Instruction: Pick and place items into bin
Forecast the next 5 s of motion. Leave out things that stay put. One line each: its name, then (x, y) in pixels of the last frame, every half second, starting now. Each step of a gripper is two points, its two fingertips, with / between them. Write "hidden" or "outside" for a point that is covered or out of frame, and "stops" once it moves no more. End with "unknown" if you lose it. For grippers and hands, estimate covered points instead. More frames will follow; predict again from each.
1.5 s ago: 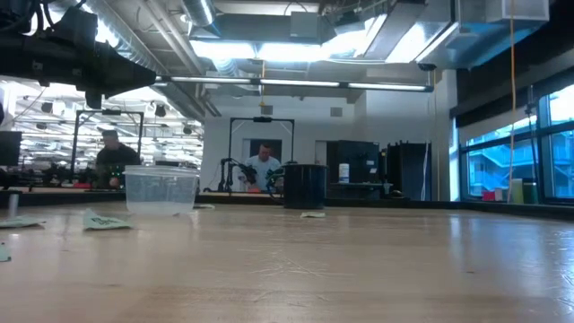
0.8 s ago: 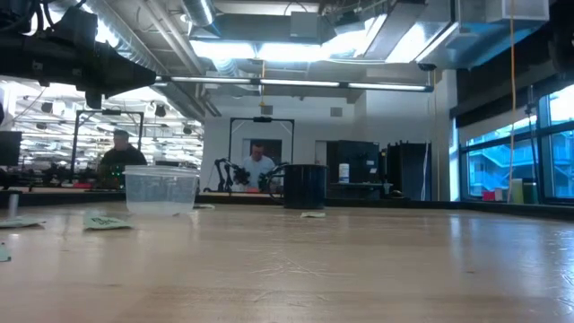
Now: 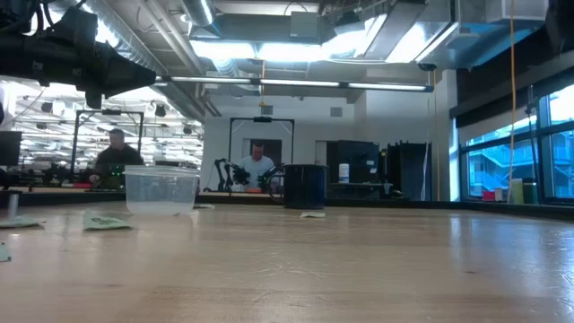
robot's left gripper: (154, 80)/(155, 76) (154, 80)/(155, 76) (154, 80)/(155, 77) (155, 76)/(155, 71) (150, 75)/(141, 64) (144, 21)/(125, 7) (137, 52)/(111, 32) (86, 120)/(88, 92) (85, 189)/(103, 175) (86, 210)/(105, 199) (87, 221)/(104, 213)
robot's right gripper: outside (535, 109)/(528, 111) (429, 63)/(426, 71) (424, 62)/(418, 72) (426, 76)/(417, 86) (417, 79)/(411, 89) (412, 89)/(408, 98) (417, 103)/(412, 111) (421, 114)/(416, 120) stops

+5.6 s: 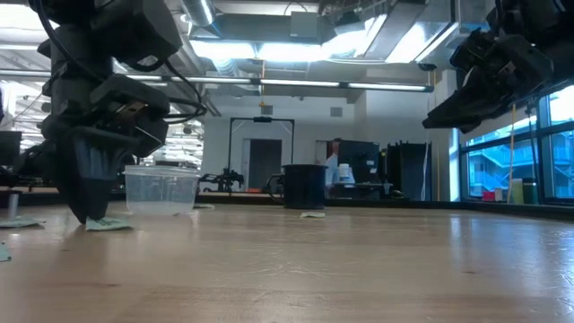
green sweetener packet: (108, 223) (104, 209) (168, 124) (174, 140) (167, 170) (163, 189) (163, 197) stops
robot's left gripper: (88, 220)/(94, 217) (100, 184)/(101, 184) (161, 100)/(161, 99) (163, 126)/(163, 126) (156, 160)/(156, 160) (153, 169)/(153, 169) (173, 155)/(178, 151) (159, 75)/(154, 61) (111, 81)/(93, 67) (54, 151)/(30, 143) (45, 187)/(20, 185)

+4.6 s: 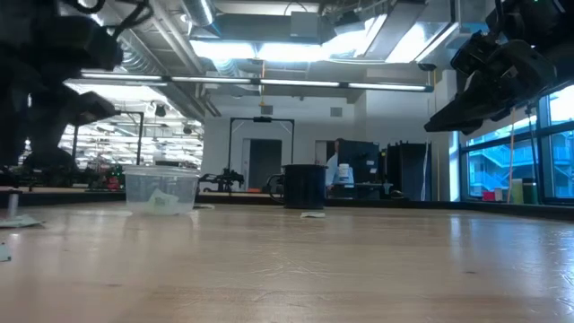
green sweetener packet: (19, 223) (19, 223) (19, 223) (21, 222) (28, 220) (34, 218) (73, 177) (113, 136) (144, 138) (157, 164) (152, 187)
robot's left gripper: (43, 163)/(19, 157) (44, 191)/(17, 191) (42, 203)/(8, 204) (32, 219)/(2, 223) (28, 220)/(8, 223) (24, 222)/(20, 222) (25, 218)/(24, 218) (65, 150)/(65, 150) (135, 123)/(135, 123) (138, 167)/(138, 167) (142, 166)/(142, 166)

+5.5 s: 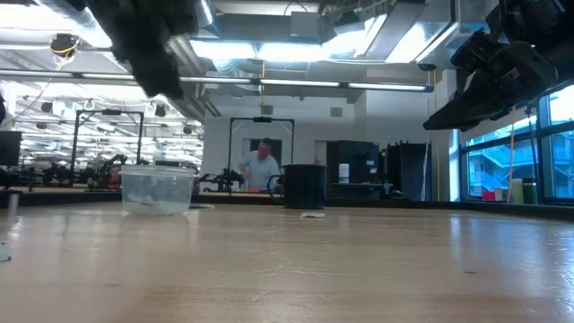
green sweetener packet: (2, 253) (2, 253) (2, 253) (2, 253) (2, 253) (2, 253) (3, 253) (4, 254) (6, 250) (12, 244) (17, 244)
robot's left gripper: (175, 93)/(172, 87) (159, 56)/(136, 39) (103, 111)/(40, 87) (48, 102)/outside outside outside outside outside outside outside outside

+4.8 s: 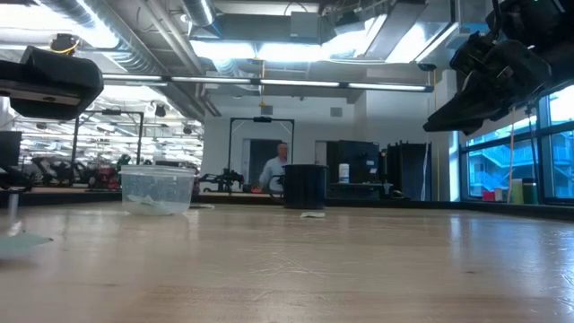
green sweetener packet: (14, 244) (20, 245) (37, 219) (95, 97) (153, 116) (161, 162) (160, 182) (160, 185) stops
robot's left gripper: outside outside outside (93, 41)/(93, 41) (148, 98)/(148, 98) (167, 134)/(167, 134) (166, 156)/(166, 156) (166, 156)/(166, 157) (161, 149)/(159, 151) (172, 108)/(171, 108) (192, 100)/(195, 98)

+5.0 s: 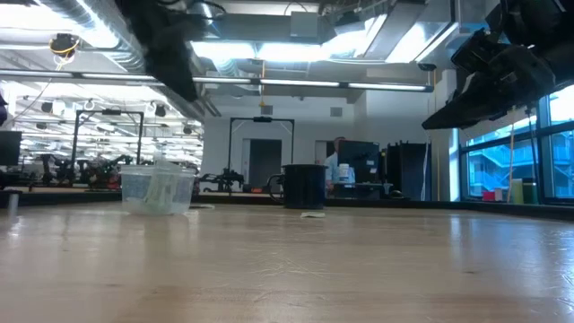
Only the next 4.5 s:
green sweetener packet: (203, 206) (203, 206) (203, 206) (203, 206) (203, 206) (203, 206) (202, 199) (201, 168) (200, 136) (199, 111)
robot's left gripper: (192, 100)/(195, 98) (201, 162)/(208, 160) (199, 189)/(206, 190) (190, 200)/(198, 203) (186, 208)/(193, 208) (185, 206)/(190, 207) (185, 207)/(188, 207) (183, 200)/(185, 200) (198, 152)/(199, 151) (183, 109)/(183, 106)
robot's right gripper: (423, 122)/(418, 126) (425, 125)/(420, 129) (427, 129)/(422, 134) stops

